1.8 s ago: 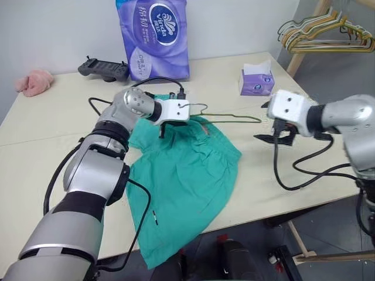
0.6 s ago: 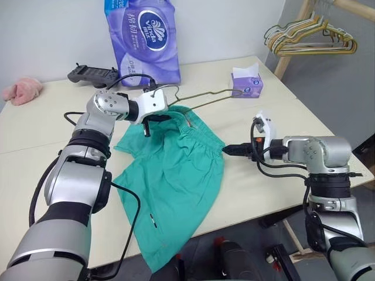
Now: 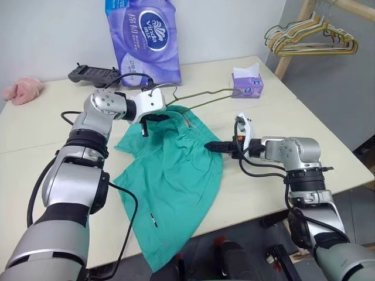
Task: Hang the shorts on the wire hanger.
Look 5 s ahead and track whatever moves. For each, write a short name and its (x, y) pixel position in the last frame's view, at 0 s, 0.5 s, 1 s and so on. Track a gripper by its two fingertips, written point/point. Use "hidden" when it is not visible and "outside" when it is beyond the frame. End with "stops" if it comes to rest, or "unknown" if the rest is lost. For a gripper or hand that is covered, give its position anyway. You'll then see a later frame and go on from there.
green shorts: (168, 176) (167, 176) (186, 171) (197, 171) (198, 173) (199, 173) (198, 171) (198, 166) stops
olive green wire hanger: (180, 104) (178, 105) (179, 109) (178, 120) (177, 131) (178, 133) (178, 131) (178, 128) stops
left gripper: (171, 118)/(170, 115) (168, 119)/(168, 116) (174, 125)/(173, 122) (174, 137)/(173, 135) (169, 142)/(168, 140) (169, 140)/(169, 137) (168, 138)/(168, 135) (167, 135)/(167, 132) stops
right gripper: (204, 145)/(207, 148) (210, 146)/(212, 148) (236, 138)/(238, 137) (251, 134)/(253, 131) (251, 138)/(254, 134) (253, 140)/(255, 136) (245, 133)/(248, 128) (229, 120)/(232, 115) (217, 120)/(220, 115) (214, 129)/(216, 122) (219, 130)/(221, 114)

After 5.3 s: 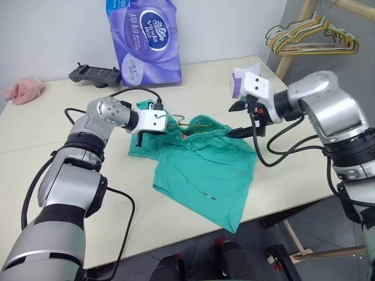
green shorts: (199, 164) (199, 164) (199, 164) (198, 164) (198, 164) (198, 164) (200, 163) (211, 161) (229, 163) (266, 165) (305, 162)
olive green wire hanger: (180, 127) (180, 127) (180, 127) (180, 127) (181, 126) (184, 126) (191, 126) (211, 128) (242, 124) (293, 125) hidden
left gripper: (168, 133)/(168, 130) (168, 133)/(168, 130) (168, 133)/(168, 130) (169, 133)/(169, 130) (168, 133)/(168, 130) (169, 134)/(169, 128) (168, 136)/(167, 118) (160, 134)/(159, 109) (171, 149)/(163, 125) (192, 157)/(181, 134) (225, 152)/(213, 126)
right gripper: (225, 135)/(228, 111) (226, 139)/(229, 115) (222, 144)/(226, 121) (217, 147)/(221, 124) (215, 139)/(217, 125) (216, 131)/(216, 127) (223, 131)/(224, 126) (244, 134)/(245, 130) (272, 140)/(274, 137) (313, 151)/(315, 147) outside

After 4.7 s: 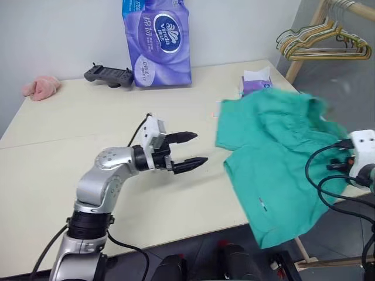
green shorts: (281, 163) (320, 161) (350, 165) (367, 172) (373, 174) (373, 178) (368, 184) (363, 190) (362, 195) (356, 192) (349, 189)
left gripper: (209, 159)/(198, 135) (236, 148)/(222, 120) (279, 152)/(262, 122) (305, 144)/(284, 114) (312, 139)/(288, 110) (312, 137)/(288, 108) (311, 136)/(287, 107) (309, 136)/(285, 108) (309, 136)/(285, 107) stops

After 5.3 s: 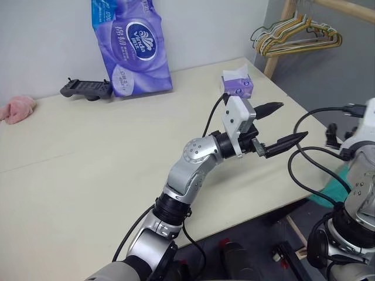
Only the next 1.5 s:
green shorts: (346, 187) (344, 188) (354, 203) (366, 227)
left gripper: (308, 132)/(284, 104) (288, 129)/(265, 104) (231, 126)/(204, 113) (180, 128)/(148, 126)
right gripper: (332, 124)/(369, 122) (292, 125)/(329, 122) (261, 122)/(296, 116) (238, 124)/(270, 117)

